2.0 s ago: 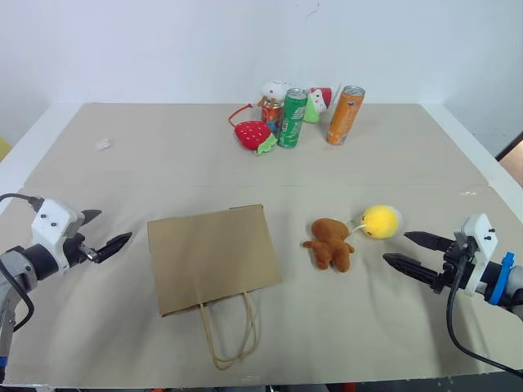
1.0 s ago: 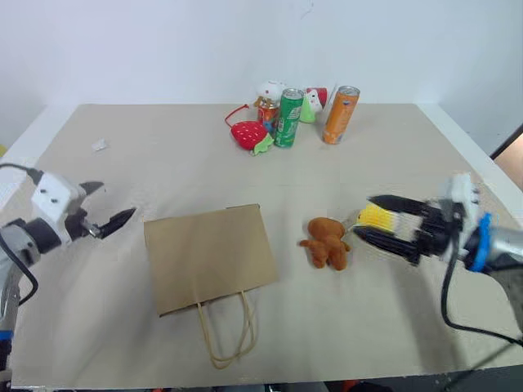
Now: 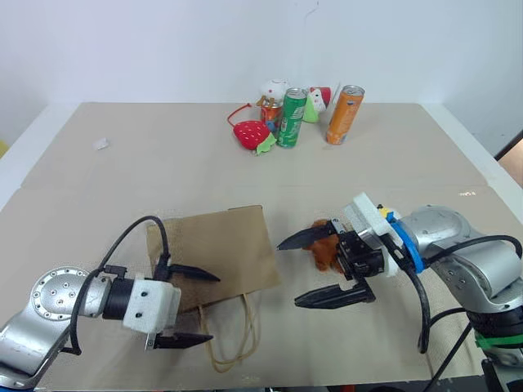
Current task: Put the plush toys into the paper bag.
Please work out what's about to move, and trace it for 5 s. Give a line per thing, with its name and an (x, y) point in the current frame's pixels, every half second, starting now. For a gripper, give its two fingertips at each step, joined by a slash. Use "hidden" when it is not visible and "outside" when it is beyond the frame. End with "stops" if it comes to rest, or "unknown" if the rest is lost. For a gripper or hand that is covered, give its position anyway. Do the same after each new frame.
brown paper bag: (212, 258) (212, 259) (213, 257) (213, 257) (212, 243) (211, 225) (209, 213) (209, 211) (219, 212) (227, 207) (229, 205)
left gripper: (221, 280)/(214, 336) (224, 293)/(209, 344) (238, 283)/(221, 336) (248, 287)/(234, 337) (253, 261)/(244, 297) (254, 231)/(251, 247) (252, 205)/(252, 210) (254, 194)/(255, 198) (258, 159)/(260, 164) (266, 131)/(267, 136) (273, 121)/(272, 128)
right gripper: (277, 247)/(294, 302) (283, 253)/(297, 307) (284, 253)/(297, 307) (284, 251)/(296, 304) (281, 247)/(288, 289) (277, 241)/(279, 271) (262, 231)/(260, 244) (235, 216)/(234, 221) (226, 231)/(225, 235) stops

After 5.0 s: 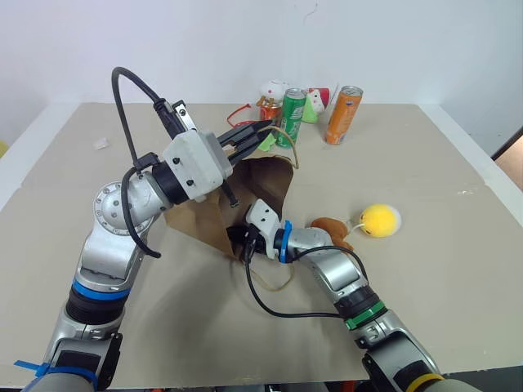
brown paper bag: (229, 205) (230, 204) (226, 206) (226, 196) (228, 205) (226, 202) (223, 199) (243, 179) (247, 198) stops
brown plush bear: (329, 243) (329, 243) (329, 243) (329, 243) (329, 243) (315, 227) (296, 208) (230, 208) (239, 210) stops
left gripper: (273, 121)/(272, 128) (284, 122)/(284, 128) (243, 140)/(244, 144) (243, 159)/(244, 163) (257, 167)/(259, 171) (253, 166)/(254, 169) (248, 161)/(249, 164) (259, 153)/(261, 157) (257, 151)/(259, 155) (256, 148)/(258, 151) (256, 146)/(258, 149)
right gripper: (226, 229)/(226, 234) (229, 228)/(229, 233) (230, 224)/(229, 228) (283, 194)/(266, 225) (340, 223)/(326, 252) (322, 213)/(313, 232) (299, 199)/(297, 207) (233, 202)/(232, 209) (245, 187)/(238, 214) (308, 188)/(291, 218) (389, 205)/(363, 221)

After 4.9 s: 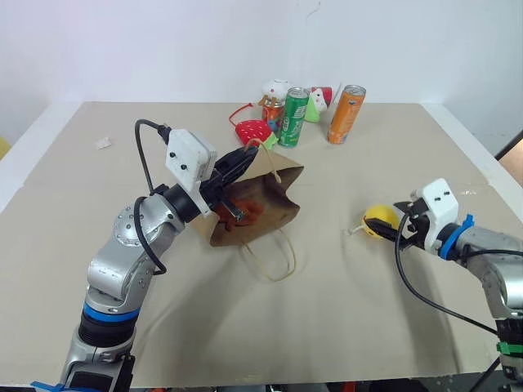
brown paper bag: (246, 198) (246, 198) (246, 197) (247, 196) (247, 195) (248, 193) (250, 189) (254, 189) (259, 193) (265, 196) (268, 198)
brown plush bear: (240, 212) (240, 212) (240, 211) (240, 211) (240, 210) (240, 209) (243, 207) (261, 205) (269, 204) (276, 204) (281, 203)
yellow and white plush chick: (382, 221) (369, 221) (316, 210) (297, 203) (277, 196) (267, 191) (270, 185) (275, 173) (270, 182) (264, 191) (260, 196)
left gripper: (257, 146)/(258, 149) (256, 146)/(258, 149) (256, 143)/(257, 147) (255, 141)/(257, 145) (255, 139)/(257, 143) (254, 137)/(257, 140) (254, 136)/(257, 139) (253, 131)/(256, 135) (253, 135)/(255, 139) (252, 138)/(254, 142) (244, 143)/(249, 151)
right gripper: (393, 204)/(364, 221) (375, 208)/(357, 221) (320, 198)/(311, 211) (306, 190)/(296, 210) (293, 182)/(281, 209) (303, 195)/(289, 221) (300, 202)/(293, 215) (311, 188)/(310, 192) (319, 169)/(311, 180) (326, 150)/(313, 169) (340, 138)/(323, 160)

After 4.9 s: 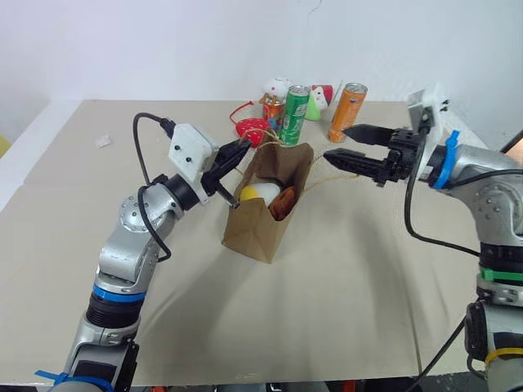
brown paper bag: (268, 198) (267, 198) (266, 198) (268, 198) (268, 197) (268, 196) (268, 195) (266, 199) (263, 210) (264, 227) (263, 236)
yellow and white plush chick: (261, 196) (259, 196) (258, 195) (261, 195) (261, 195) (261, 194) (261, 193) hidden hidden (263, 228) (264, 229)
left gripper: (248, 140)/(251, 144) (226, 158)/(240, 179) (203, 176)/(229, 215) (226, 193)/(250, 230) (240, 197)/(262, 229) (245, 197)/(261, 218) (251, 197)/(261, 207) (247, 196)/(250, 199) (235, 192)/(237, 197) (230, 207)/(231, 212) (227, 211)/(228, 231)
right gripper: (342, 131)/(323, 154) (333, 169)/(322, 184) (324, 207)/(321, 214) (283, 221)/(282, 226) (268, 225)/(268, 230) (268, 224)/(267, 229) (267, 223)/(266, 228) (293, 202)/(291, 217) (337, 168)/(333, 200) (358, 159)/(355, 198) (355, 163)/(354, 204)

